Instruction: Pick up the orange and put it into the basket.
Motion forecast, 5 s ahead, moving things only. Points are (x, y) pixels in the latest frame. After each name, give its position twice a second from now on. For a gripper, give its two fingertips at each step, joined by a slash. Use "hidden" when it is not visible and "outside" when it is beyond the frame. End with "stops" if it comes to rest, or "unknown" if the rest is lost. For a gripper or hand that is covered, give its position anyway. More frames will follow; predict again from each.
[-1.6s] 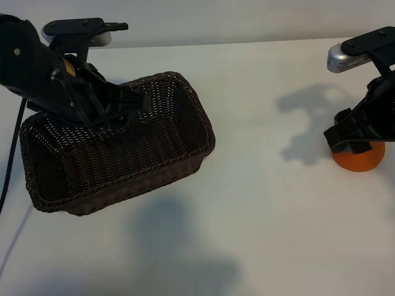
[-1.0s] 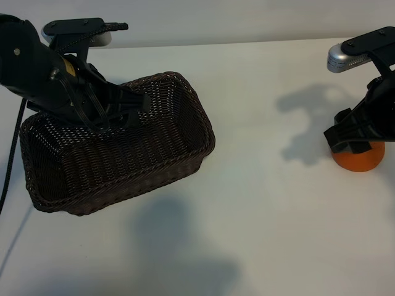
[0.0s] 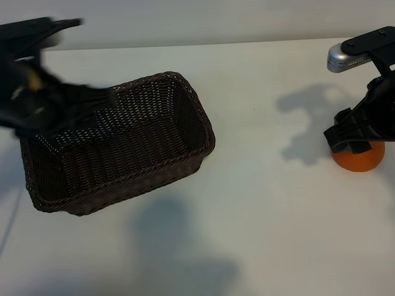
dark brown wicker basket: (117, 143) (117, 143) (117, 143) (117, 143) (117, 143) (120, 139) (123, 133) (124, 123) (154, 101) (189, 92) (201, 101)
robot's left gripper: (61, 125)/(96, 120) outside/(30, 139) outside/(30, 146) (17, 180)/(48, 166) (40, 187)/(69, 174) (53, 180)/(64, 176) (50, 165)/(57, 162) (46, 156)/(53, 153) (68, 124)/(75, 121) (127, 108)/(134, 106) (150, 122)/(156, 121)

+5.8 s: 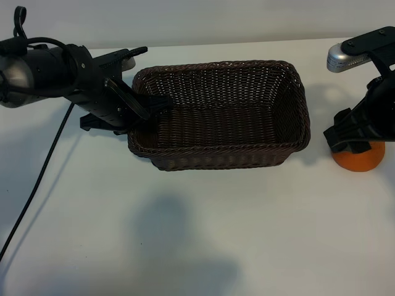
robot's left gripper: (148, 130)/(157, 128) (135, 116)/(166, 109) (100, 89)/(134, 85) outside/(16, 68) outside outside outside outside outside outside outside
robot's right gripper: (336, 146)/(368, 134) (336, 146)/(368, 135) (336, 146)/(368, 135) (336, 147)/(368, 135) (336, 147)/(368, 135) (336, 146)/(368, 135) (336, 146)/(367, 135) (336, 146)/(367, 135) (335, 145)/(367, 134) (336, 135)/(370, 129) (340, 136)/(373, 133)

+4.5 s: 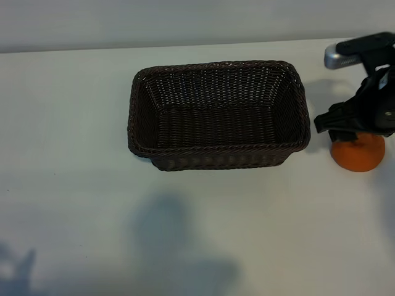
orange: (358, 149) (358, 149) (358, 149) (358, 149) (368, 121) (361, 95) (318, 90) (256, 102) (237, 119) (235, 128) (235, 128)
robot's right gripper: (336, 136)/(370, 130) (341, 136)/(374, 133) (348, 134)/(379, 134) (357, 144)/(363, 144) (369, 122)/(375, 121) (371, 81)/(377, 80) (306, 70)/(311, 69) (239, 87)/(243, 85) (231, 117)/(235, 115) (226, 124)/(246, 116) (232, 79)/(262, 66)

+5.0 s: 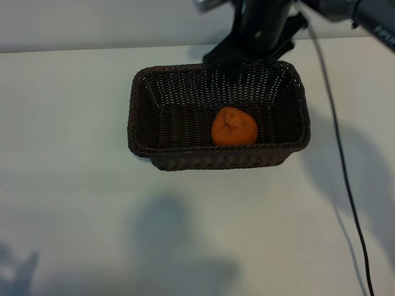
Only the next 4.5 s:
robot's right gripper: (232, 79)/(262, 66) (352, 29)/(385, 22) outside outside outside outside outside outside outside outside

